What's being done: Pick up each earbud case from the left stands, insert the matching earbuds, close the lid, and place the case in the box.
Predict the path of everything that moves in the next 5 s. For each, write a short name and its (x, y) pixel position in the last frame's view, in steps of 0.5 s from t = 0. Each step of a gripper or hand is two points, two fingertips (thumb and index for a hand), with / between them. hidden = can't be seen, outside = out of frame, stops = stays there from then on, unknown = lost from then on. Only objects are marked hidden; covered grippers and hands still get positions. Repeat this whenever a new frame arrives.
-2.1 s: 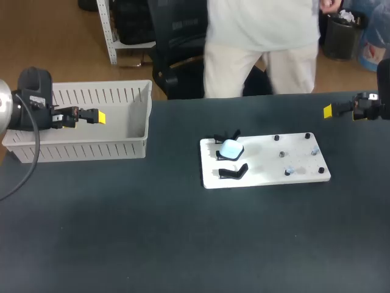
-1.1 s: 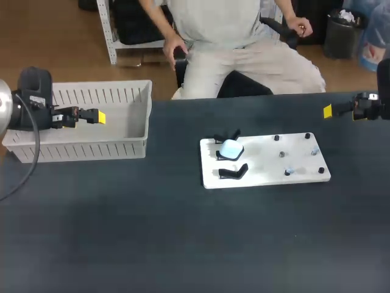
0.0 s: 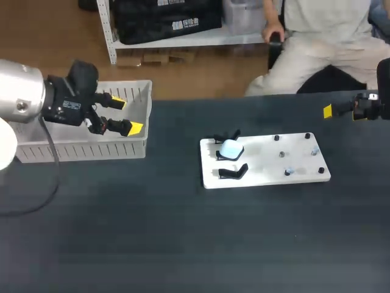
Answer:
light blue earbud case: (232, 149) (232, 149) (232, 149) (232, 149) (232, 149) (232, 149) (232, 149) (232, 149) (232, 149) (232, 148) (231, 138)
hand on the left: (283, 40)/(268, 43) (355, 23)/(352, 31) outside outside (369, 57)/(369, 68) (367, 57)/(367, 67) (370, 40)/(372, 48) (382, 3)/(385, 10) (378, 1)/(383, 8) (372, 1)/(378, 6) outside
hand on the right: outside (362, 37)/(362, 43) (364, 36)/(363, 42) (366, 46)/(364, 56) (367, 56)/(364, 70) (367, 61)/(360, 74) (370, 47)/(364, 56) (379, 16)/(381, 21) outside outside outside
robot's left gripper: (124, 106)/(139, 127) (160, 111)/(164, 138) (186, 125)/(189, 151) (205, 133)/(207, 157) (215, 141)/(217, 159) (221, 142)/(223, 157) (225, 143)/(225, 157) (227, 145)/(227, 157) (230, 147)/(230, 157) (230, 149)/(230, 155) (229, 140)/(230, 147)

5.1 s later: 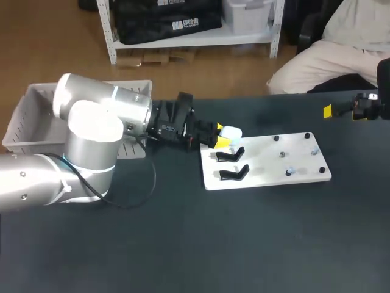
light blue earbud case: (230, 136) (229, 132) (227, 129) (227, 126) (234, 129) (237, 132) stops
robot's left gripper: (229, 136)/(229, 142) (228, 125)/(228, 132) (224, 125)/(225, 132) (224, 125)/(226, 132) (234, 127)/(234, 135) (236, 130)/(237, 137) (239, 132)/(239, 140) stops
robot's right gripper: (327, 114)/(354, 117) (327, 114)/(354, 117) (327, 114)/(354, 117) (327, 114)/(354, 117) (310, 121)/(336, 118) (283, 133)/(311, 128) (260, 140)/(288, 135) (248, 142)/(276, 137) (243, 143)/(269, 138) (245, 138)/(271, 135) (251, 124)/(277, 121)

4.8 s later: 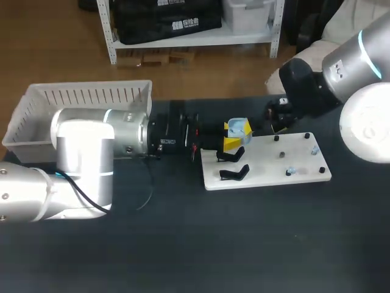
light blue earbud: (315, 151) (315, 151) (315, 151) (315, 151) (315, 151) (315, 151) (315, 151) (315, 151) (316, 150) hidden (294, 132)
robot's right gripper: (248, 132)/(274, 130) (276, 127)/(304, 119) (309, 146)/(342, 132) (308, 156)/(339, 142) (310, 155)/(337, 143) (314, 154)/(328, 148) (312, 153)/(325, 147) (314, 153)/(324, 149) (316, 153)/(321, 151) (315, 144)/(321, 141) (291, 134)/(298, 132)

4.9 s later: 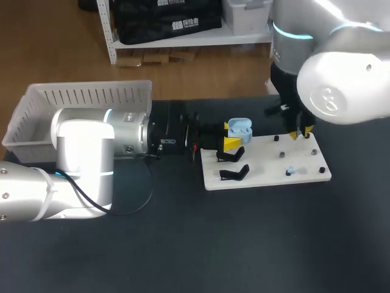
light blue earbud: (299, 132) (271, 128) (260, 123) (257, 120) (253, 119) (249, 119) (246, 124) (242, 123) (243, 124) stops
robot's right gripper: (297, 137)/(304, 134) (260, 131)/(268, 129) (259, 129)/(266, 127) (249, 123)/(257, 123) (249, 123)/(256, 125) (249, 121)/(256, 123) (245, 126)/(252, 129) (241, 126)/(248, 128) (242, 127)/(248, 130) stops

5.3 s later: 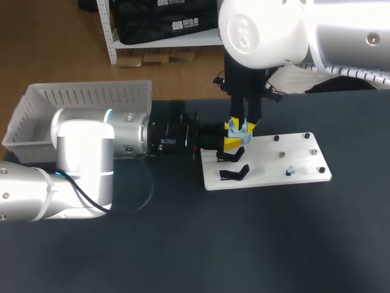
light blue earbud: (291, 170) (291, 170) (291, 170) (291, 170) (291, 170) (291, 170) (291, 170) (291, 170) (291, 170) (291, 170) (293, 152)
robot's right gripper: (244, 130)/(250, 132) (236, 126)/(253, 133) (254, 127)/(283, 134) (289, 157)/(314, 162) (295, 170)/(313, 173) (293, 169)/(308, 172) (290, 169)/(304, 171) (289, 170)/(302, 173) (289, 172)/(300, 174) (290, 172)/(296, 173) (293, 162)/(300, 164)

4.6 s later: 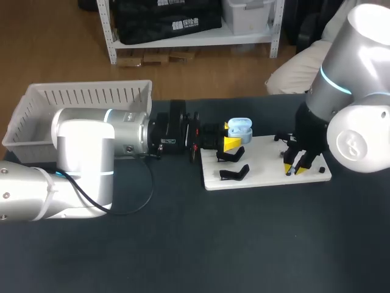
light blue earbud: (291, 170) (293, 147) (289, 126) (268, 117) (258, 115) (249, 118) (239, 120) (232, 125) stops
robot's right gripper: (290, 171)/(296, 173) (294, 156)/(300, 158) (289, 126)/(296, 128) (261, 118)/(268, 119) (257, 116)/(264, 116) (242, 117)/(249, 116) (236, 123)/(242, 121) (227, 128)/(234, 126) (228, 131)/(235, 129) (230, 128)/(237, 127) (231, 128)/(237, 126)

